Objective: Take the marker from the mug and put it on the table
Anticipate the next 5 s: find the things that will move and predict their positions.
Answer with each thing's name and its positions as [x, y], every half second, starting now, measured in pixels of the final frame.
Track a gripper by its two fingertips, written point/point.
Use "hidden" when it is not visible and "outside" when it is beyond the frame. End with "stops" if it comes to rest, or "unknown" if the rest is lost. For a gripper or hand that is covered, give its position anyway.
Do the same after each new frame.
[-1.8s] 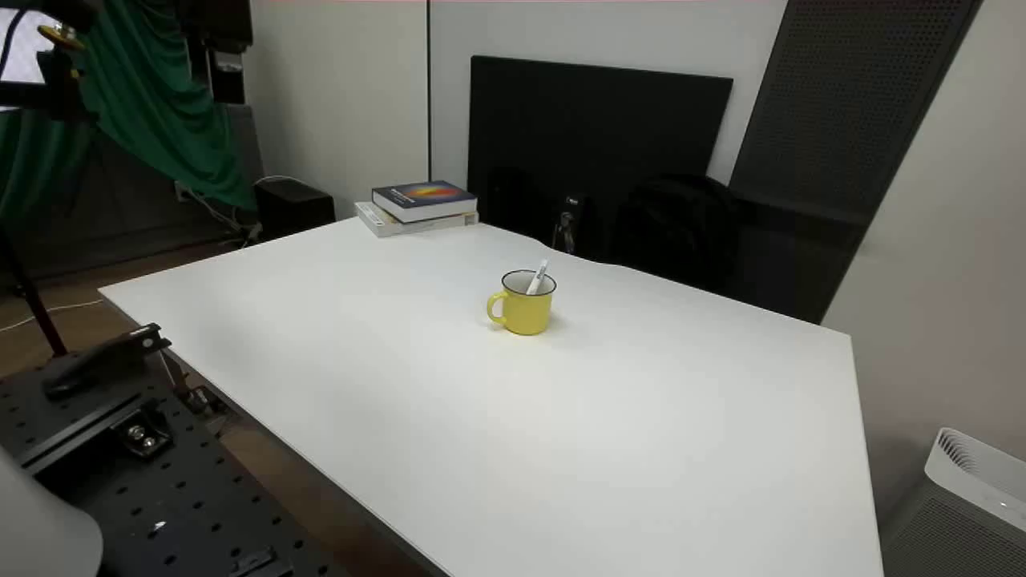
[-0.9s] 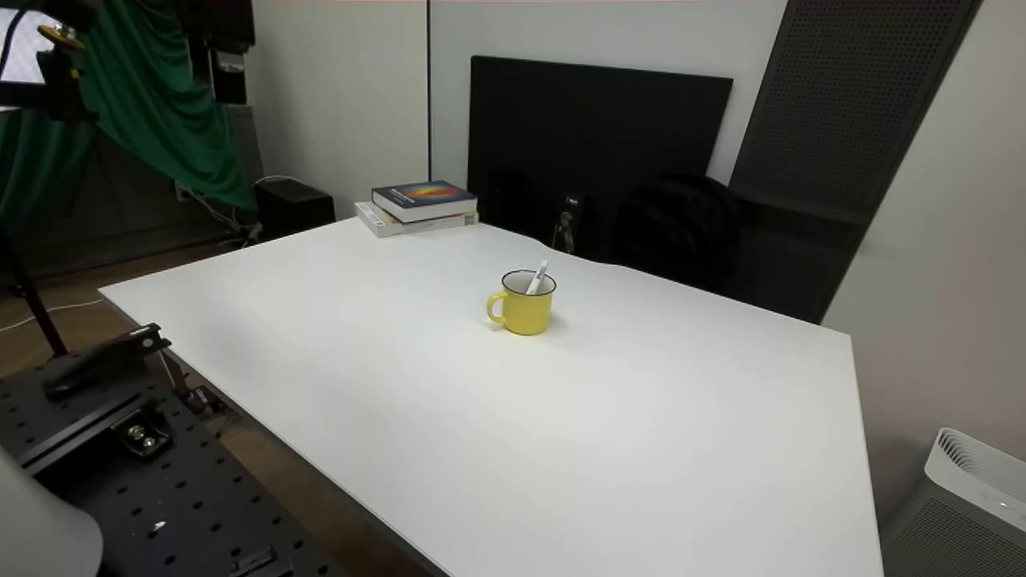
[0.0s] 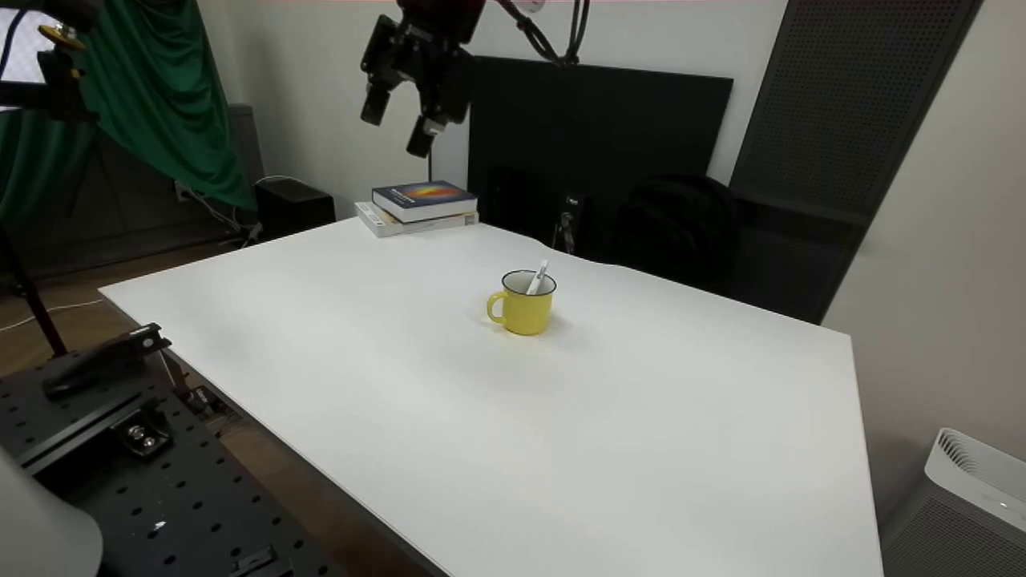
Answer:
gripper: [417, 153]/[374, 124] [493, 185]/[448, 163] [537, 199]/[493, 181] [548, 202]/[506, 184] [548, 202]/[506, 184] [546, 217]/[503, 201] [559, 223]/[516, 207] [573, 252]/[532, 233] [572, 261]/[532, 242] stops

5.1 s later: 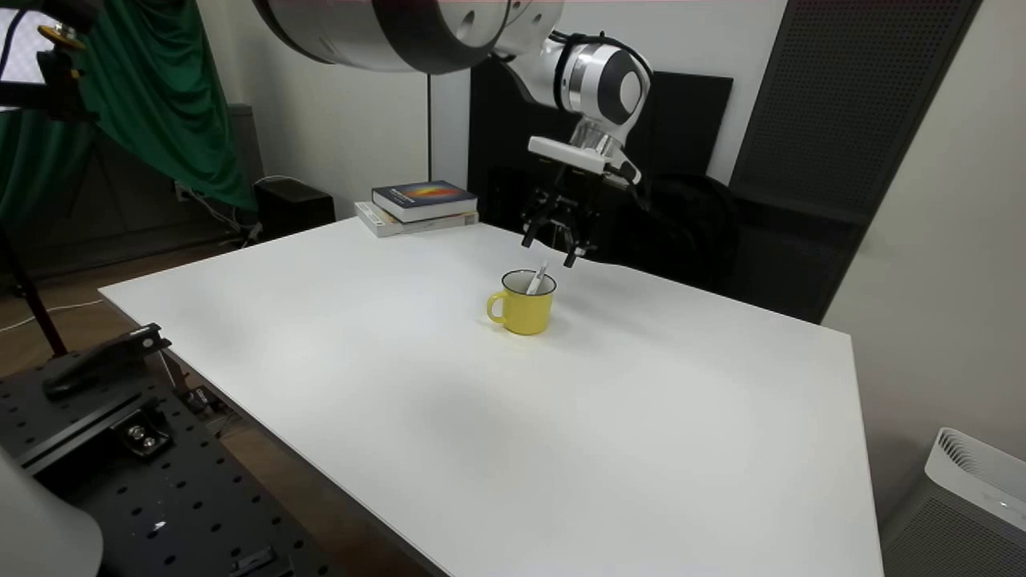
white marker with blue cap: [531, 290] [531, 290] [531, 290] [531, 290] [535, 289] [538, 289] [542, 281] [543, 247] [518, 223] [490, 236] [468, 267]
gripper: [567, 267]/[528, 248] [568, 273]/[530, 254] [568, 279]/[530, 259] [570, 280]/[532, 260] [567, 283]/[534, 265] [557, 281]/[543, 274] [557, 278]/[550, 274] [561, 233]/[554, 230] [543, 199]/[535, 196] [505, 225]/[497, 222] [485, 265]/[478, 261]

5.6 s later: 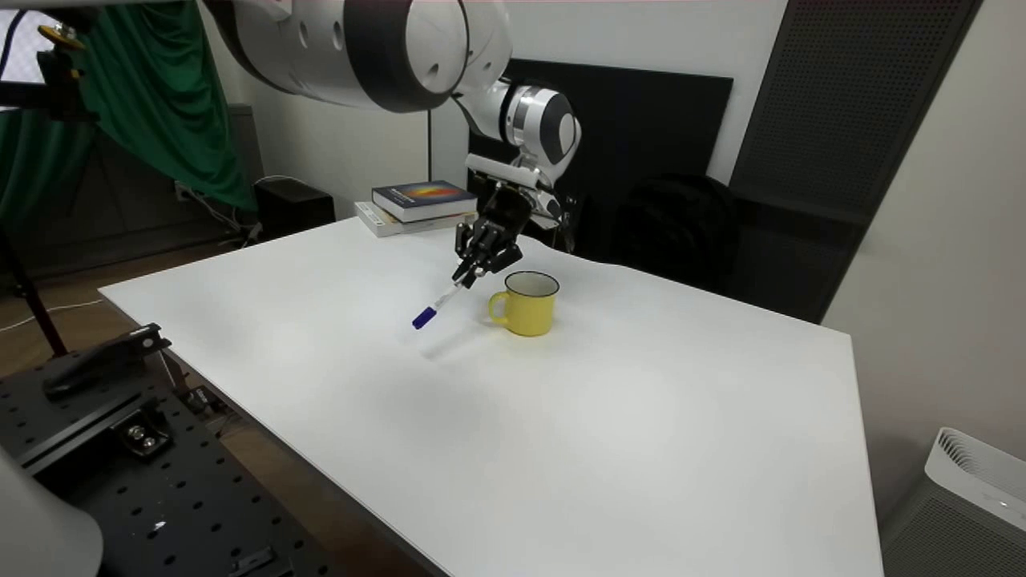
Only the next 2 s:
white marker with blue cap: [441, 303] [437, 329] [429, 336] stops
gripper: [466, 287]/[458, 284] [458, 311]/[450, 307] [471, 315]/[445, 303] [486, 278]/[446, 263] [492, 239]/[454, 228]

